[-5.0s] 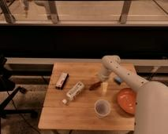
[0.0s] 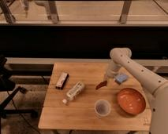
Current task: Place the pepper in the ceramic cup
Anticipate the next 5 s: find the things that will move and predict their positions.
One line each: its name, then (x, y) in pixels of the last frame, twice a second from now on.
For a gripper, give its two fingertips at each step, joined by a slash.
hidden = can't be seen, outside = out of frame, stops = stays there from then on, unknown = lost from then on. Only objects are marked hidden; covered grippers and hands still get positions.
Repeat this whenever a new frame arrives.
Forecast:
red chili pepper: (102, 85) (102, 87) (103, 89) (104, 91) (104, 93) (105, 95) (106, 97) (107, 99) (107, 101) stops
robot's right gripper: (106, 82)/(105, 81) (111, 83)/(110, 83) (111, 85)/(110, 84) (113, 87)/(112, 86) (114, 91)/(113, 90) (115, 94)/(114, 93) (114, 96)/(113, 95) (113, 99)/(112, 98) stops

